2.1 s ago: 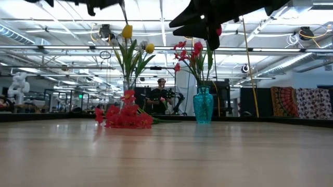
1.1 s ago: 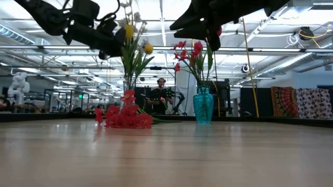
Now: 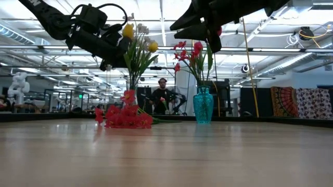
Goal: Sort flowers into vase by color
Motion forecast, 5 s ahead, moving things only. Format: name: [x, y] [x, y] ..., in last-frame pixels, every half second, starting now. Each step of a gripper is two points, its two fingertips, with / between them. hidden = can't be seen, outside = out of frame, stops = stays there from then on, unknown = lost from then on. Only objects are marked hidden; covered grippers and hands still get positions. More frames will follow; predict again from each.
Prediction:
white flower bunch: [136, 49] [136, 52] [137, 54] [136, 55] stops
red flower bunch: [130, 116] [130, 116] [130, 116] [130, 116] [130, 116] [130, 116] [130, 116] [130, 116] [130, 116] [123, 115] [137, 111]
robot's left gripper: [135, 66]/[136, 65] [133, 70]/[134, 69] [133, 70]/[135, 69] [128, 66]/[132, 64] [108, 68]/[111, 65] [95, 71]/[97, 68] [88, 72]/[89, 69] [87, 71]/[89, 67] [87, 70]/[89, 67] [88, 70]/[90, 66] [90, 68]/[92, 65]
robot's right gripper: [170, 29]/[174, 36] [170, 30]/[174, 36] [171, 32]/[175, 39] [172, 34]/[175, 41] [172, 35]/[175, 41] [169, 34]/[172, 38] [158, 74]/[158, 72] [158, 111]/[156, 108] [155, 118]/[152, 115] [154, 126]/[154, 126] [171, 110]/[171, 110]

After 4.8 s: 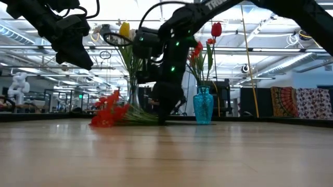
red flower bunch: [126, 114] [154, 105] [194, 64] [207, 26] [204, 18] [199, 27] [196, 39] [193, 48] [194, 51] [195, 53] [195, 54]
robot's left gripper: [90, 68]/[92, 65] [90, 69]/[92, 65] [90, 69]/[92, 65] [94, 66]/[95, 62] [94, 66]/[95, 62] [94, 65]/[95, 61] [94, 65]/[95, 61] [94, 65]/[95, 61] [94, 65]/[96, 61] [97, 63]/[98, 59] [105, 54]/[105, 50]
robot's right gripper: [161, 123]/[161, 123] [191, 99]/[191, 99] [234, 77]/[234, 77] [221, 23]/[221, 23] [204, 28]/[204, 28] [201, 38]/[201, 38] [197, 50]/[197, 50] [196, 61]/[196, 61] [200, 60]/[202, 61] [207, 44]/[209, 47] [216, 42]/[216, 42]

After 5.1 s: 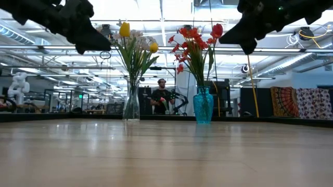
robot's left gripper: [110, 49]/[109, 45] [99, 35]/[96, 33] [87, 26]/[86, 26] [78, 30]/[78, 30] [81, 40]/[80, 39] stops
robot's right gripper: [218, 41]/[218, 42] [225, 40]/[225, 40] [224, 41]/[224, 41] [224, 41]/[224, 41] [226, 49]/[226, 49] [249, 52]/[249, 52] [271, 29]/[271, 29] [273, 35]/[273, 35] stops

